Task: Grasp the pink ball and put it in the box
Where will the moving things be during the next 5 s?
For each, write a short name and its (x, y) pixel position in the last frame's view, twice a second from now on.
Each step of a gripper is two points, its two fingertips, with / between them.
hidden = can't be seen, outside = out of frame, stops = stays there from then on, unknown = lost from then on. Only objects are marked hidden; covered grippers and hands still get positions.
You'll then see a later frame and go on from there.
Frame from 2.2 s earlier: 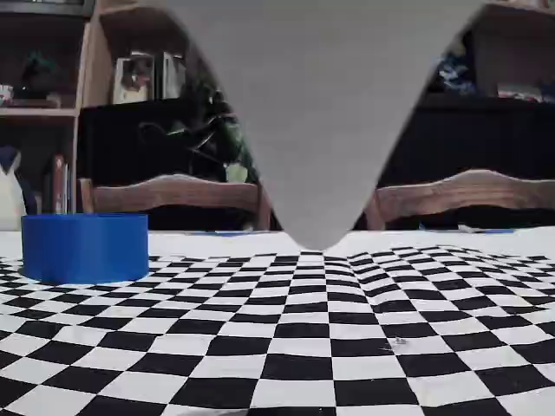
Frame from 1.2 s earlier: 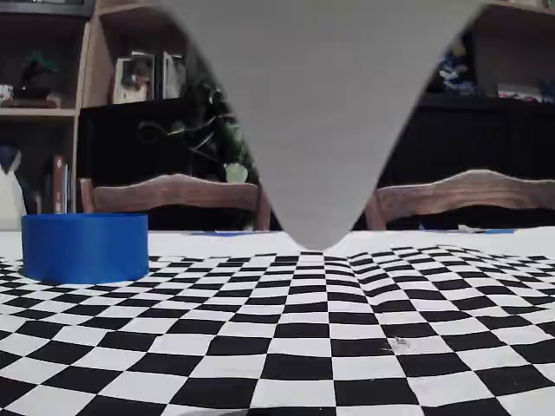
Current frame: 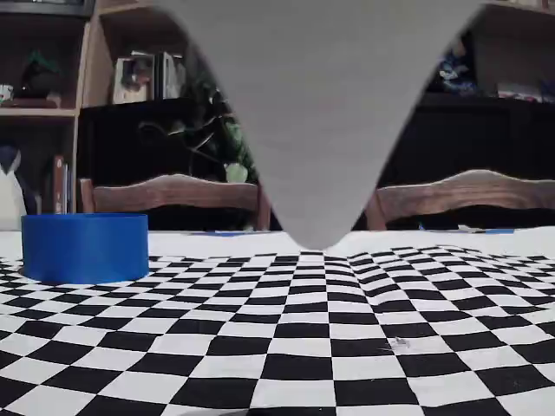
white robot gripper: (315, 244)/(317, 250) (315, 244)/(317, 250) (315, 239)/(316, 245) (314, 231)/(316, 237) outside outside outside outside outside outside outside

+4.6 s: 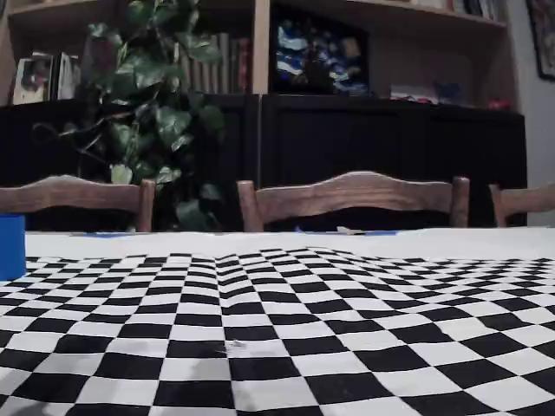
pink faceted ball: hidden hidden hidden (452, 349) (376, 352) (333, 353) (291, 353) (279, 354) (274, 354) (270, 354) (270, 354)
white robot gripper: outside outside outside outside outside outside outside outside outside (195, 62)/(344, 57) (180, 100)/(346, 96)

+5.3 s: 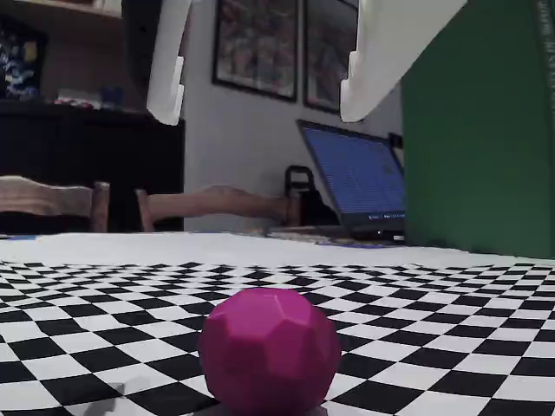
pink faceted ball: (270, 354) (262, 354) (254, 354) (245, 354) (244, 354) (243, 354) (238, 354) (236, 354) stops
white robot gripper: (172, 122)/(348, 119) (161, 160)/(351, 158) (151, 197)/(354, 198) (140, 235)/(356, 237) (138, 265)/(357, 268) (136, 295)/(358, 299) (139, 302)/(356, 308) (134, 322)/(358, 328) (130, 341)/(360, 349) (129, 352)/(360, 361) (134, 351)/(359, 359)

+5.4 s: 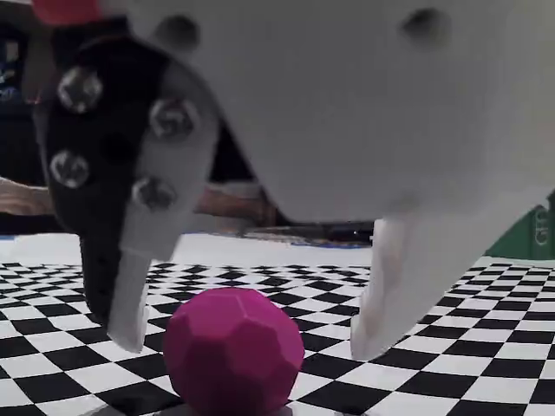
pink faceted ball: (233, 353) (233, 353) (234, 353) (234, 353) (235, 353) (240, 352) (259, 350) (279, 349) (290, 309) (289, 214) (288, 124)
white robot gripper: (137, 349)/(357, 358) (142, 343)/(355, 350) (145, 350)/(354, 356) (148, 359)/(354, 365) (148, 366)/(354, 373) (153, 373)/(354, 378) (178, 373)/(356, 376) (203, 374)/(358, 374) (220, 337)/(357, 335) (225, 243)/(350, 240) (228, 154)/(344, 151)

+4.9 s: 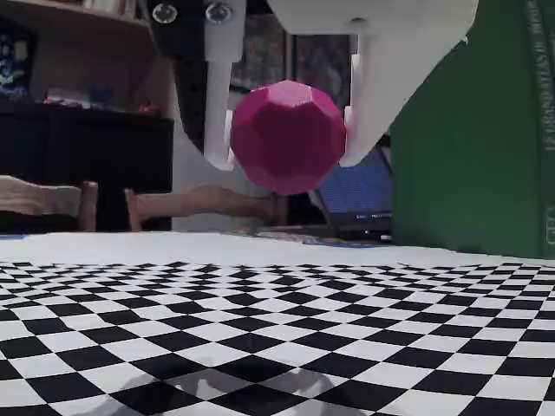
pink faceted ball: (288, 137) (286, 74) (285, 30) (285, 15) (285, 0) (285, 0) (285, 0) (285, 0) (286, 0) (286, 13) (287, 29)
white robot gripper: (228, 167)/(345, 164) (230, 102)/(341, 99) (231, 57)/(338, 54) (232, 42)/(337, 39) (232, 27)/(336, 23) outside outside outside (234, 11)/(336, 8) (236, 28)/(335, 25) (239, 50)/(332, 46)

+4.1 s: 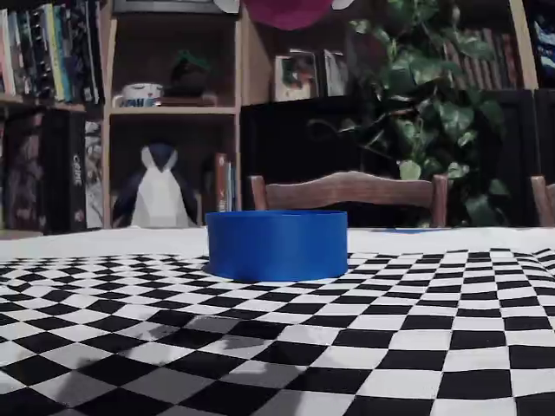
pink faceted ball: (286, 0) (287, 16) (287, 32) (287, 49) (288, 69) (289, 88) (289, 105) (289, 122) (290, 137) (290, 142) (290, 147)
white robot gripper: (234, 11)/(336, 8) (237, 33)/(334, 29) (239, 54)/(332, 50) (243, 73)/(329, 70) (249, 90)/(327, 86) (254, 106)/(324, 103) (256, 121)/(322, 118) (258, 137)/(321, 134) (259, 150)/(319, 147) (260, 153)/(318, 151) (261, 157)/(317, 155)

